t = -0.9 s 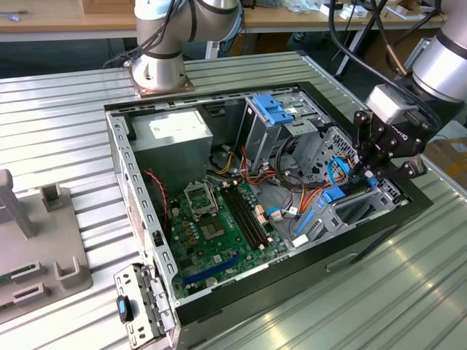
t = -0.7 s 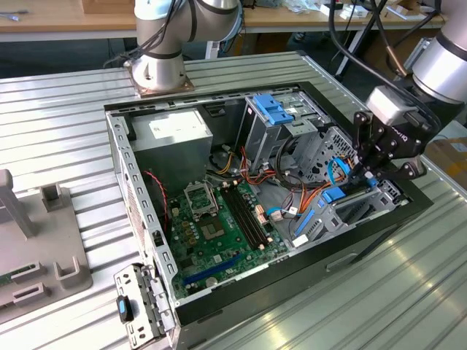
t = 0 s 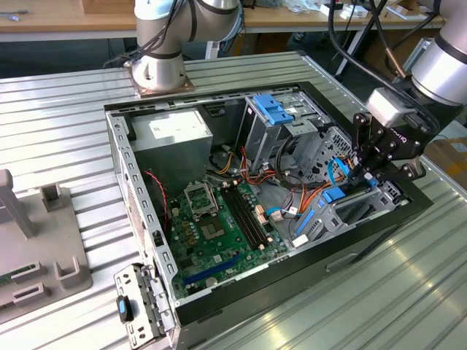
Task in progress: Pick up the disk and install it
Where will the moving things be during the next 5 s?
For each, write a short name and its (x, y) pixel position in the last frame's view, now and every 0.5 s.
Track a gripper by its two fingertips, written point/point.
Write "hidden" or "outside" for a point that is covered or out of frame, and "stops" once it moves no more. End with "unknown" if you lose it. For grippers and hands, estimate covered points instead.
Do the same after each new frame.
black two-finger gripper: (347, 183)/(353, 186) (346, 184)/(352, 187) (345, 185)/(351, 188) (345, 185)/(350, 188) (344, 186)/(350, 189) (343, 186)/(349, 189) (343, 187)/(349, 190) (342, 187)/(348, 190) (347, 181)/(354, 185) (351, 172)/(359, 181) (354, 166)/(363, 177)

